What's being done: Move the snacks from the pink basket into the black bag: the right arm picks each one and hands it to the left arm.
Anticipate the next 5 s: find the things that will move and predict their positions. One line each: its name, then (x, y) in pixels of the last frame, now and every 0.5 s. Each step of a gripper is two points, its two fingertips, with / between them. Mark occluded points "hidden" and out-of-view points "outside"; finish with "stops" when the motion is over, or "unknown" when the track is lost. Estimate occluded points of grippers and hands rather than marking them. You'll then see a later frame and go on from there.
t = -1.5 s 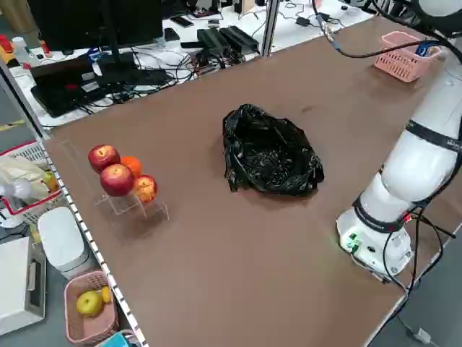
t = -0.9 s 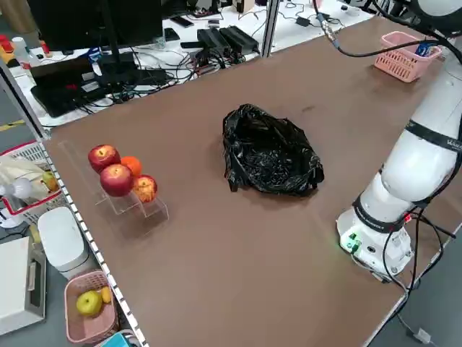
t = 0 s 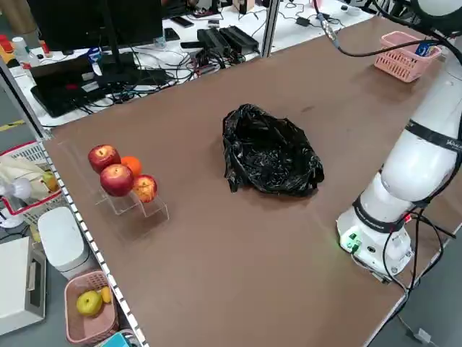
left gripper: (243, 14)/(266, 8) (242, 17)/(265, 10) (241, 19)/(264, 12) (240, 20)/(263, 14) (240, 20)/(263, 14) (239, 21)/(262, 14) (238, 22)/(261, 15) stops

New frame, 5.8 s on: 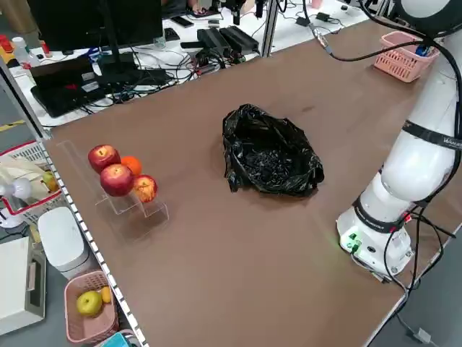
blue cookie box: (424, 51) (425, 47) (425, 42) (425, 38) (414, 35) (404, 32) (389, 27) (372, 21) (355, 18) (345, 17) (346, 17)
left gripper: (236, 25)/(259, 18) (236, 25)/(259, 18) (237, 25)/(259, 18) (237, 25)/(259, 18) (246, 25)/(263, 24) (256, 26)/(268, 30) (273, 28)/(282, 34) (289, 29)/(298, 34) (296, 27)/(305, 32) (305, 23)/(314, 29) (316, 19)/(326, 24)
right gripper: (421, 49)/(429, 53) (421, 45)/(429, 48) (422, 40)/(430, 44) (422, 35)/(430, 39) (413, 32)/(422, 35) (404, 28)/(413, 32) (392, 21)/(400, 26) (377, 14)/(385, 20) (362, 10)/(371, 16) (354, 7)/(362, 14) (355, 7)/(363, 14)

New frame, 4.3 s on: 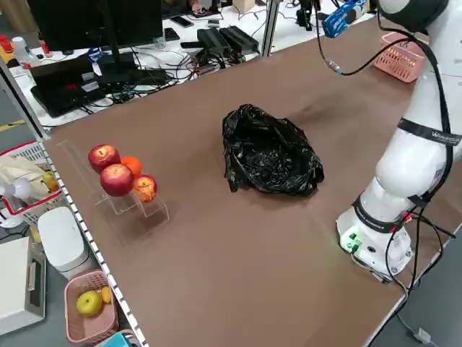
blue cookie box: (345, 17) (346, 17) (346, 17) (345, 18) (344, 19) (343, 20) (341, 20) (335, 25) (312, 47) (296, 71) (285, 97)
left gripper: (301, 25)/(310, 30) (312, 21)/(321, 26) (319, 18)/(331, 23) (322, 18)/(338, 24) (324, 17)/(345, 25) (326, 17)/(348, 26) (329, 18)/(345, 26) (326, 22)/(338, 31) (304, 44)/(312, 53) (288, 67)/(293, 76) (276, 92)/(281, 101)
right gripper: (354, 7)/(362, 14) (355, 7)/(363, 14) (355, 8)/(363, 14) (354, 8)/(362, 15) (354, 9)/(362, 15) (354, 8)/(363, 15) (356, 6)/(368, 14) (359, 5)/(374, 13) (368, 6)/(383, 15) (376, 9)/(392, 17) (385, 11)/(400, 19)

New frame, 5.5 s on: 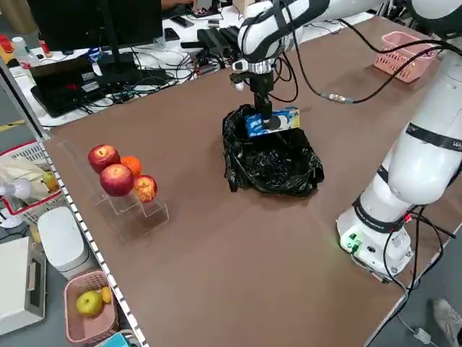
blue cookie box: (273, 122) (265, 131) (257, 140) (251, 147) stops
left gripper: (264, 117)/(268, 125) (262, 114)/(265, 124) (260, 111)/(263, 122) (259, 101)/(262, 114) (261, 67)/(263, 78) (263, 32)/(265, 43) outside outside outside outside outside
right gripper: (393, 13)/(408, 20) (400, 20)/(415, 27) (406, 27)/(421, 33) (411, 34)/(427, 39) (411, 39)/(428, 43) (412, 44)/(428, 47) (411, 47)/(425, 50) (409, 49)/(418, 52) (408, 50)/(416, 53) stops

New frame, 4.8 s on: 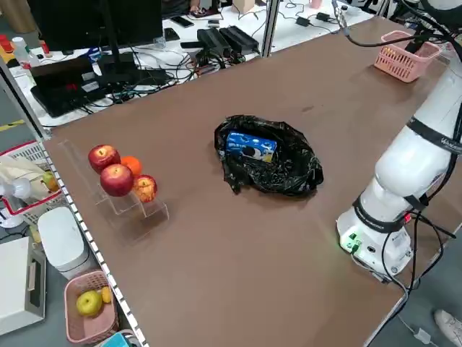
yellow snack pack: (405, 58) (405, 58) (405, 58) (405, 58) (405, 58) (405, 58) (405, 58) (405, 58) (405, 58) (406, 52) (407, 45)
right gripper: (407, 51)/(415, 54) (407, 51)/(415, 54) (407, 51)/(414, 54) (407, 51)/(414, 54) (407, 51)/(414, 54) (407, 51)/(414, 54) (407, 51)/(414, 54) (406, 51)/(414, 54) (405, 50)/(411, 53) (405, 46)/(411, 49) (407, 41)/(412, 45)

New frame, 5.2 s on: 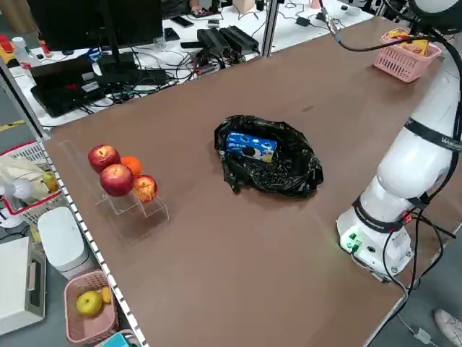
yellow snack pack: (408, 43) (410, 41) (412, 40) (414, 40) (418, 38) (422, 35) (420, 32) (410, 27) (398, 23) (376, 19) (362, 17)
left gripper: (260, 12)/(281, 5) (260, 12)/(281, 5) (260, 13)/(281, 6) (260, 14)/(281, 6) (260, 14)/(281, 7) (261, 14)/(281, 7) (262, 15)/(280, 8) (263, 18)/(278, 11) (263, 20)/(275, 15) (262, 21)/(272, 20) (261, 22)/(270, 24)
right gripper: (407, 39)/(412, 43) (409, 37)/(414, 42) (412, 36)/(417, 41) (414, 35)/(420, 40) (418, 33)/(423, 39) (421, 31)/(426, 36) (420, 27)/(425, 33) (412, 22)/(417, 29) (401, 18)/(407, 24) (380, 13)/(385, 19) (367, 10)/(373, 16)

